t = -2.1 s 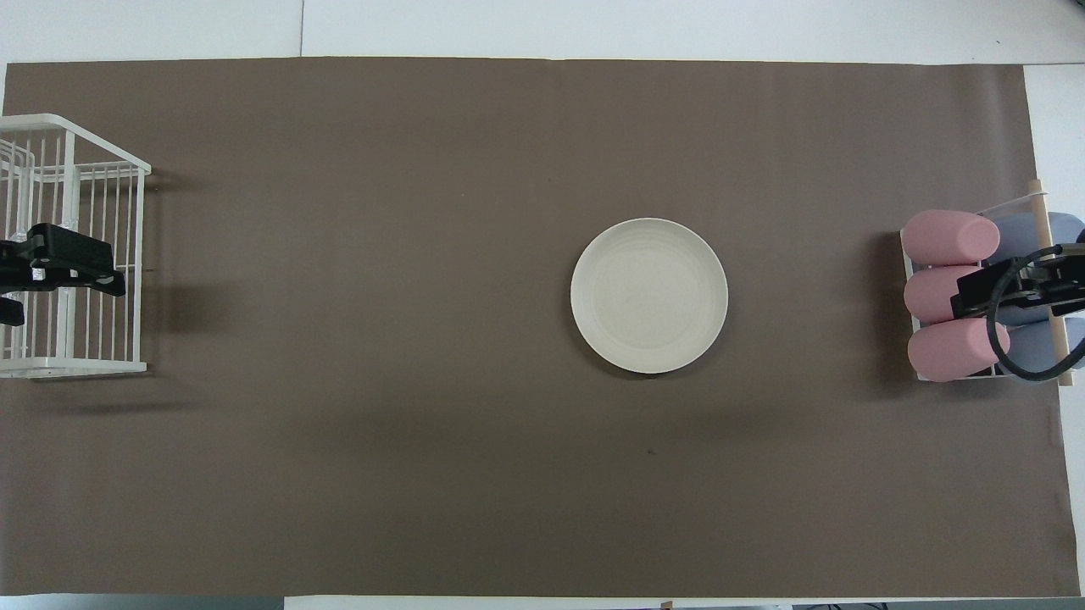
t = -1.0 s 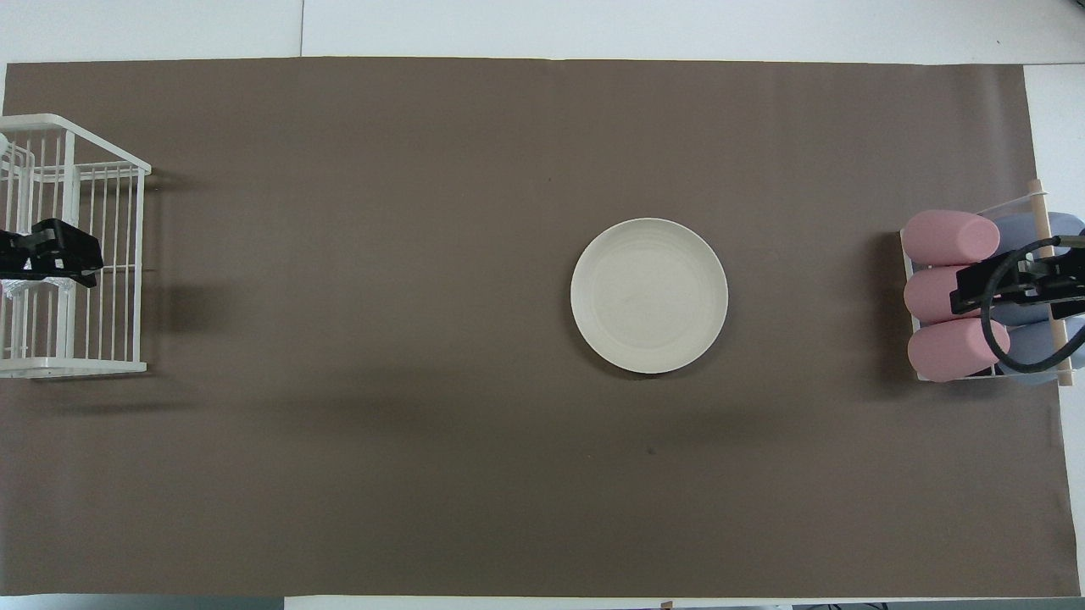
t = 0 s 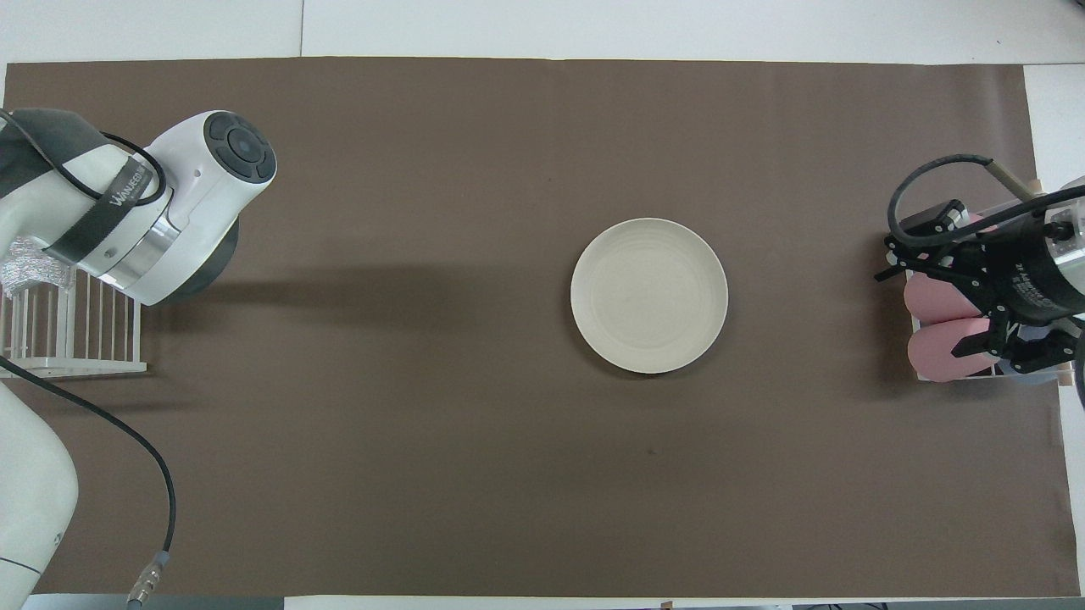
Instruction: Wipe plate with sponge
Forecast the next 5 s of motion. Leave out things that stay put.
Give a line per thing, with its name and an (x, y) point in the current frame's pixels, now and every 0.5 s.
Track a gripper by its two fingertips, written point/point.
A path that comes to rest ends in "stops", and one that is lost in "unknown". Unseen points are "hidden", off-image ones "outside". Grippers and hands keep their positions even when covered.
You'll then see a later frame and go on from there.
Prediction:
silver mesh sponge: (30, 269) (30, 269) (30, 269) (28, 268) (75, 272) (146, 279) (262, 293) (383, 389) (485, 449) (472, 458) (464, 461)
robot's left gripper: (122, 252)/(39, 223) (101, 249)/(20, 222) (58, 244)/(39, 238) (40, 236)/(34, 235) (77, 251)/(69, 251) (119, 249)/(115, 252) (249, 259)/(248, 263) (363, 365)/(364, 366) (481, 428)/(480, 428) (459, 430)/(459, 430) (454, 432)/(454, 432)
robot's right gripper: (953, 343)/(881, 274) (914, 349)/(852, 270) (838, 364)/(792, 276) (738, 398)/(708, 302) (721, 406)/(692, 309) (709, 412)/(681, 315) (684, 412)/(655, 314) (674, 412)/(645, 315) (552, 490)/(534, 388) (541, 529)/(523, 428) (520, 518)/(503, 421)

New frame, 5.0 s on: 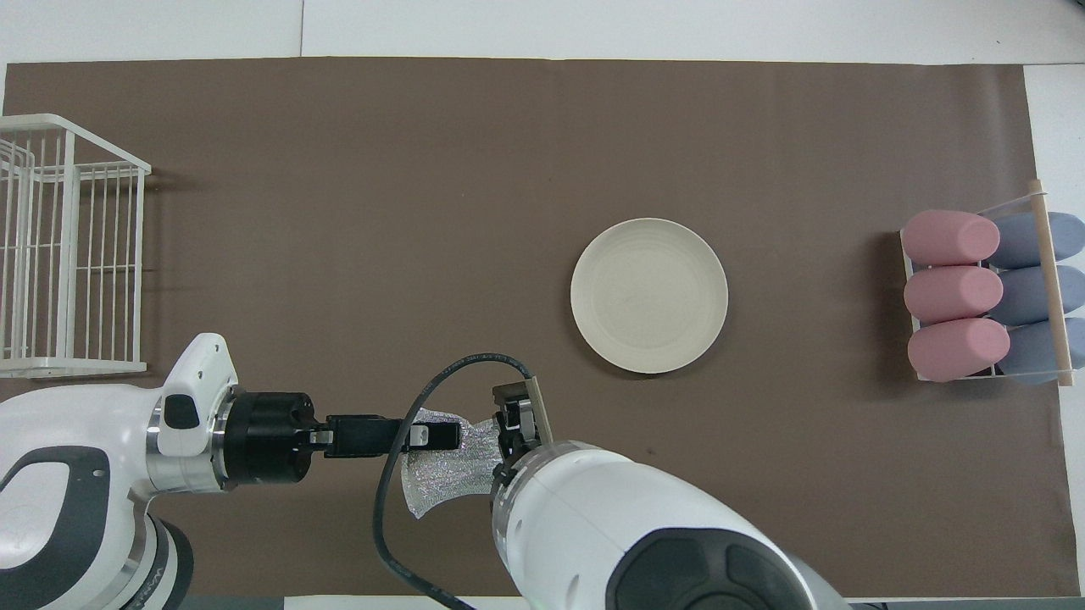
silver mesh sponge: (464, 461) (459, 463) (456, 463) (453, 464) (461, 459) (472, 451) (567, 353) (601, 322) (631, 318) (659, 306) (626, 318)
robot's left gripper: (454, 432)/(455, 432) (450, 434)/(451, 434) (449, 436)/(449, 436) (448, 439)/(449, 439) (448, 444)/(449, 444) (428, 441)/(437, 445) (427, 446)/(426, 452) (407, 455)/(385, 459) (361, 462)/(323, 460) (309, 449)/(256, 439) (291, 437)/(233, 428)
robot's right gripper: (521, 518)/(504, 420) (504, 522)/(489, 422) (485, 513)/(473, 413) (473, 485)/(468, 438) (471, 465)/(469, 452) (489, 450)/(486, 439) (574, 344)/(571, 336) (605, 318)/(602, 312) (643, 307)/(640, 301) (672, 295)/(668, 290) (613, 318)/(609, 312)

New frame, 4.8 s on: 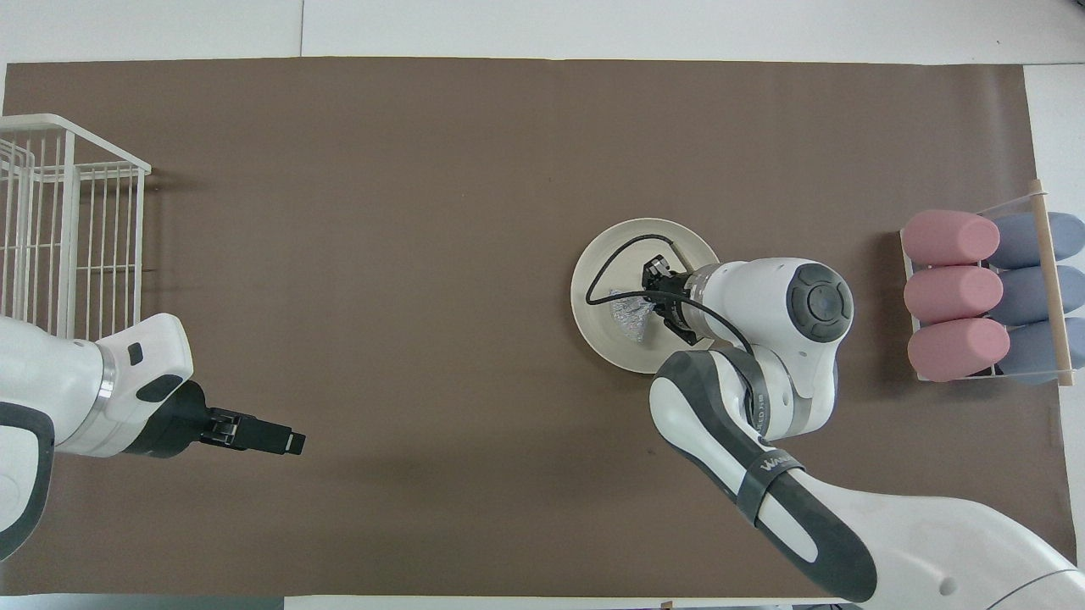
silver mesh sponge: (634, 315) (616, 321) (647, 306) (636, 312) (623, 322) (612, 333) (627, 358) (593, 395) (569, 416) stops
robot's left gripper: (297, 443)/(241, 432) (291, 429)/(231, 425) (291, 426)/(231, 423) (291, 422)/(230, 420) (289, 418)/(229, 416) (288, 416)/(227, 415) (320, 380)/(284, 398) (369, 352)/(363, 383) (501, 372)/(485, 405) (521, 369)/(506, 415) (541, 389)/(532, 412)
robot's right gripper: (645, 302)/(642, 297) (617, 314)/(614, 308) (663, 291)/(659, 286) (656, 294)/(653, 289) (619, 313)/(615, 308) (618, 327)/(614, 321) (647, 341)/(642, 332) (609, 393)/(606, 383) (585, 413)/(582, 403) stops

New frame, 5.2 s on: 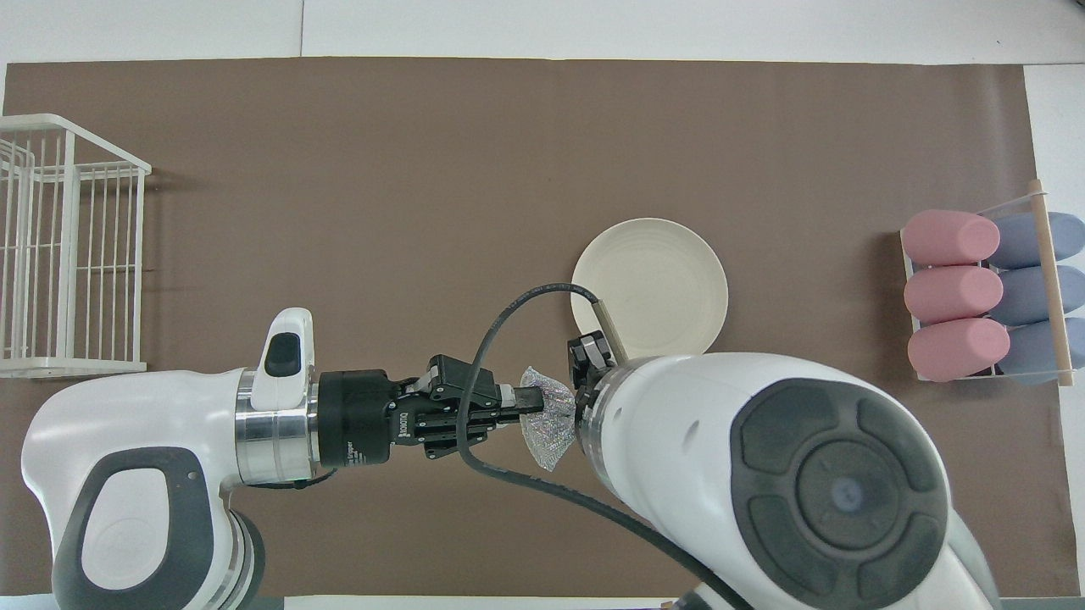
silver mesh sponge: (568, 417) (566, 417) (565, 418) (546, 426) (475, 445) (361, 445) (268, 439) hidden (78, 335) (20, 268) hidden
robot's left gripper: (540, 396)/(537, 404) (537, 399)/(536, 402) (533, 399)/(533, 402) (511, 408)/(509, 411) (454, 430)/(451, 431) (349, 427)/(345, 428) (249, 406)/(245, 406) (167, 363)/(162, 363) (81, 309)/(76, 309) (44, 240)/(40, 239) (40, 239)/(36, 238)
robot's right gripper: (586, 411)/(583, 401) (590, 415)/(582, 393) (663, 411)/(607, 334) (784, 329)/(703, 285) (876, 289)/(787, 273) (988, 254)/(895, 255) (1049, 267)/(950, 268) (1058, 281)/(958, 279) (1065, 287)/(965, 284) (1077, 293)/(978, 288) (1069, 299)/(973, 295)

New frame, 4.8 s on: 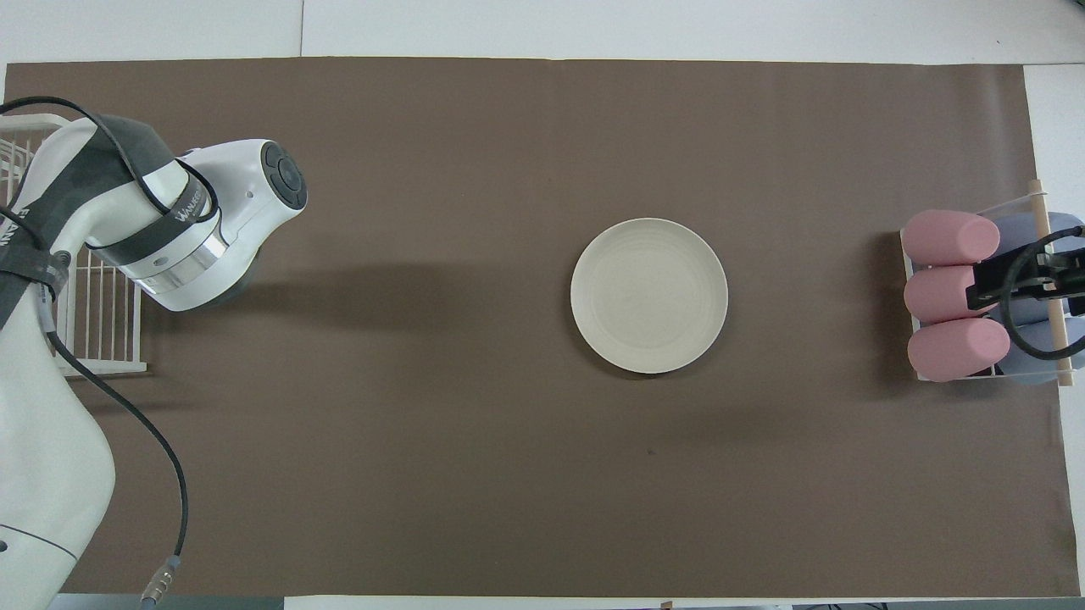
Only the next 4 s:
robot's left gripper: (34, 237)/(29, 237) (55, 246)/(51, 245) (65, 247)/(44, 244) (101, 248)/(20, 237) (148, 245)/(60, 251) (117, 250)/(21, 277) (93, 316)/outside (93, 311)/outside (109, 302)/(14, 327)

